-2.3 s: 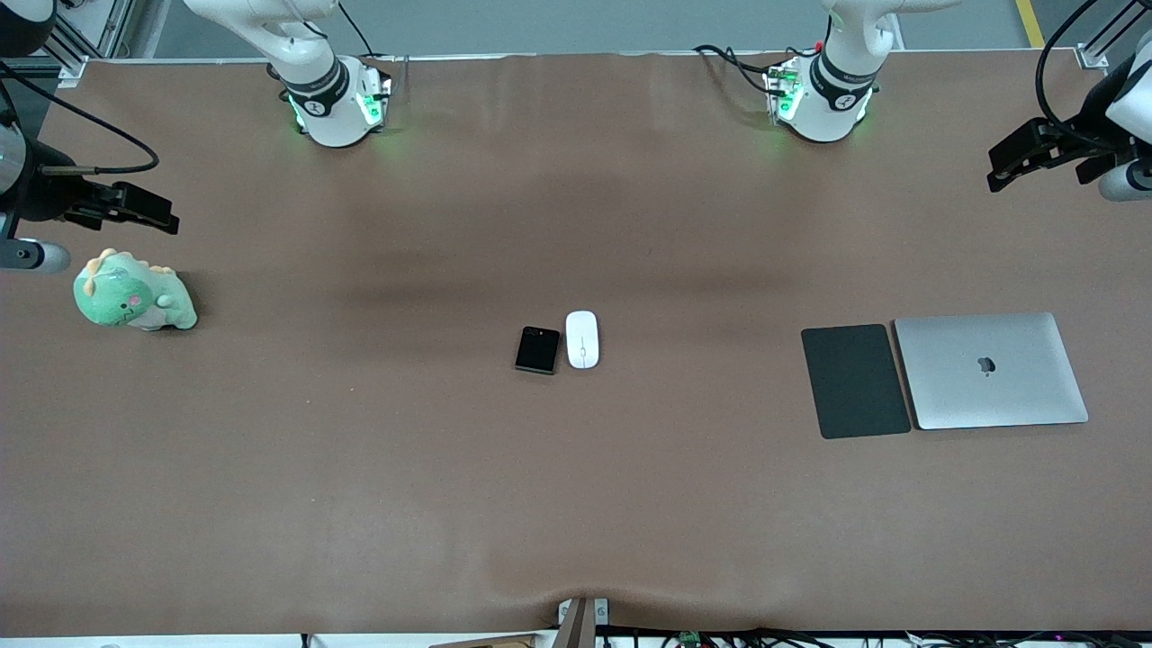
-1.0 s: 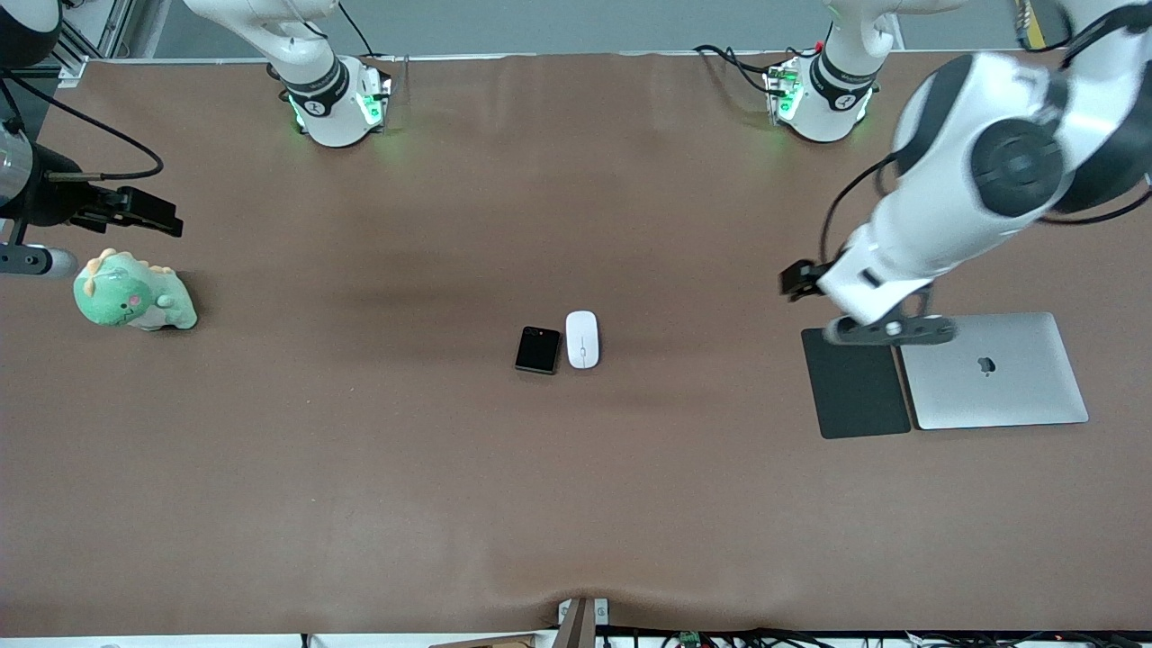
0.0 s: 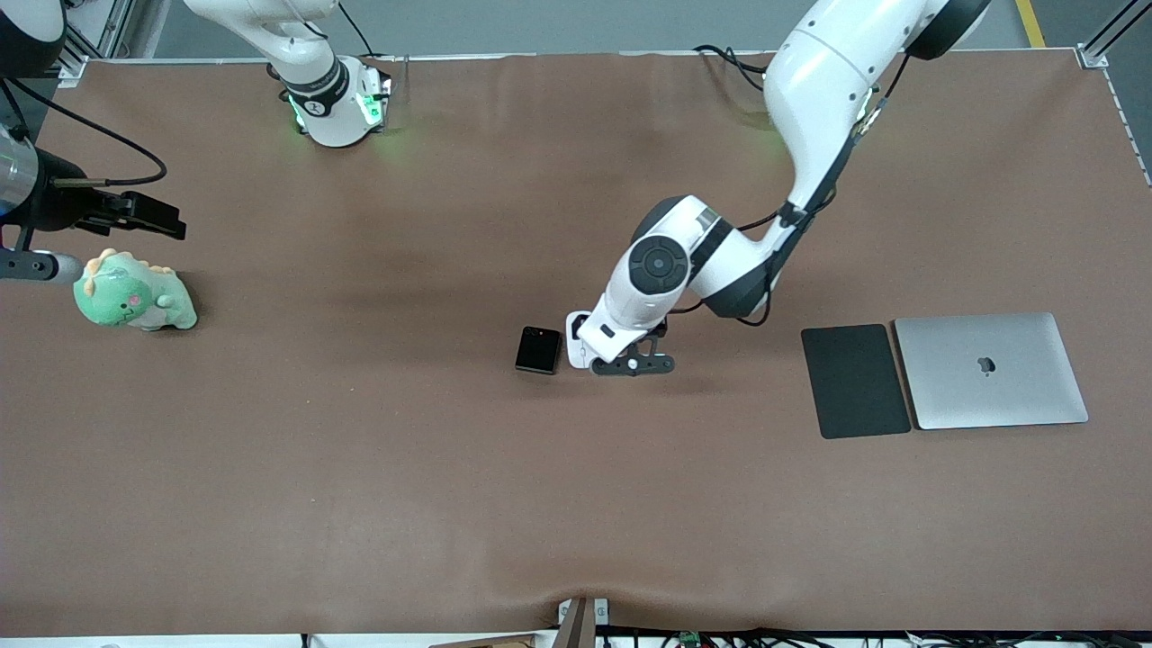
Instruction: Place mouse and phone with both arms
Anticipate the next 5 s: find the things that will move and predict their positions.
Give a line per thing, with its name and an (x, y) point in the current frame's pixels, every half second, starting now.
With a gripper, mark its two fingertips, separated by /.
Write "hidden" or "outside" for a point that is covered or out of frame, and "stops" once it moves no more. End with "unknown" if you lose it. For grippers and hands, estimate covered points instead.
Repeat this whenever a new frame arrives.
white computer mouse: (581, 338) hidden hidden hidden hidden hidden (734, 371) (786, 372) (839, 377) (857, 374) (858, 376)
robot's left gripper: (586, 339)/(635, 337) (567, 345)/(614, 340) (564, 351)/(608, 346) (569, 353)/(601, 349) (588, 378)/(618, 376) (619, 387)/(651, 384) (713, 393)/(747, 391) (773, 392)/(807, 389) (826, 396)/(858, 395) (846, 389)/(877, 389) (845, 390)/(875, 389)
robot's right gripper: (114, 229)/(183, 232) (117, 231)/(185, 235) (177, 262)/(238, 261) (222, 256)/(281, 266) (264, 272)/(323, 283) (349, 316)/(404, 323) (428, 352)/(478, 355) (471, 364)/(518, 370) (492, 365)/(539, 370) (505, 363)/(552, 368) (512, 360)/(558, 366)

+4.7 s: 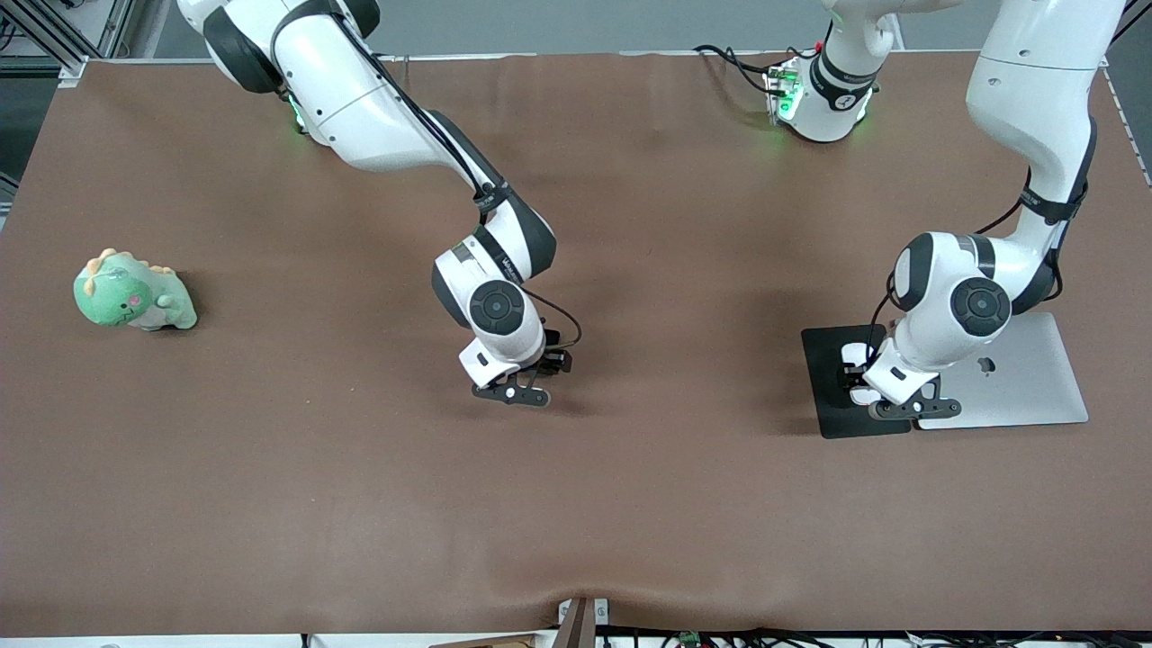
small black phone: (538, 349) (538, 349) (540, 349) (508, 363) (398, 364) (279, 345) (230, 340) (226, 334) stops
robot's left gripper: (847, 388)/(877, 388) (843, 393)/(872, 392) (840, 394)/(876, 392) (835, 401)/(883, 400) (878, 383)/(936, 381) (926, 315)/(994, 311) (955, 246)/(1031, 244) (942, 200)/(1017, 200) (950, 190)/(1025, 188) (961, 188)/(1036, 184) (960, 185)/(1036, 182)
robot's right gripper: (509, 362)/(555, 368) (512, 360)/(557, 366) (521, 358)/(557, 367) (493, 378)/(529, 389) (375, 380)/(416, 388) (252, 360)/(292, 360) (214, 357)/(253, 357) (204, 344)/(241, 346) (212, 340)/(247, 344) (208, 342)/(252, 345) (203, 344)/(256, 341)

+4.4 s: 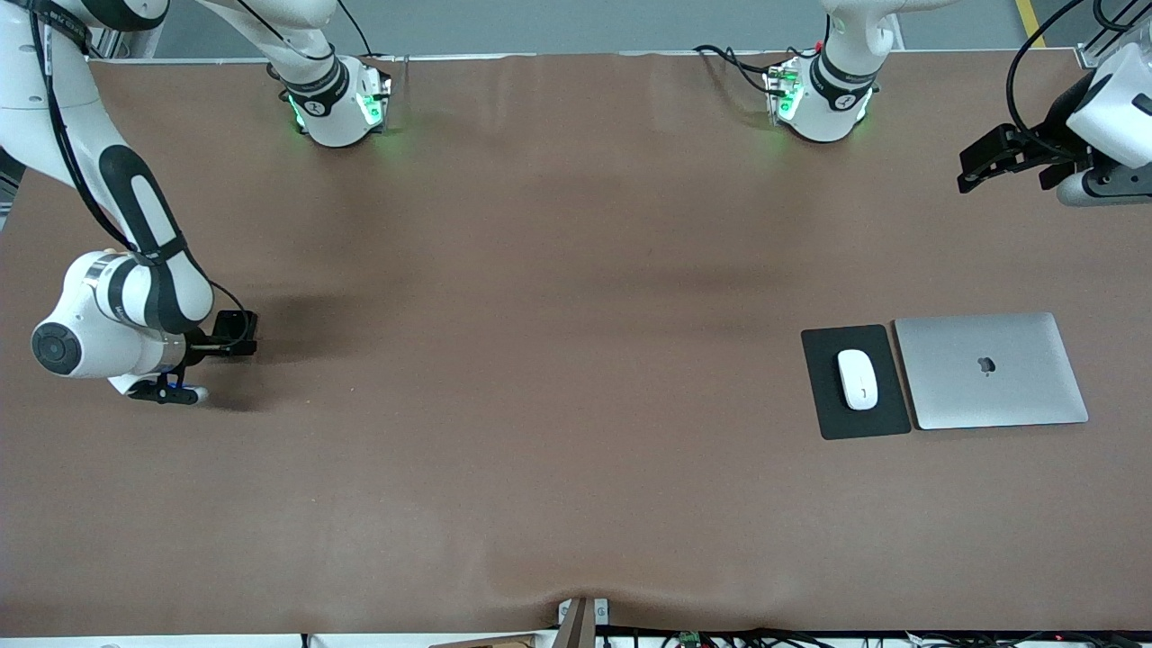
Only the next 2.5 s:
robot's right gripper: (209, 342)/(252, 346) (208, 343)/(259, 340) (189, 319)/(249, 320) (116, 257)/(186, 261) (84, 215)/(156, 219) (68, 213)/(139, 219)

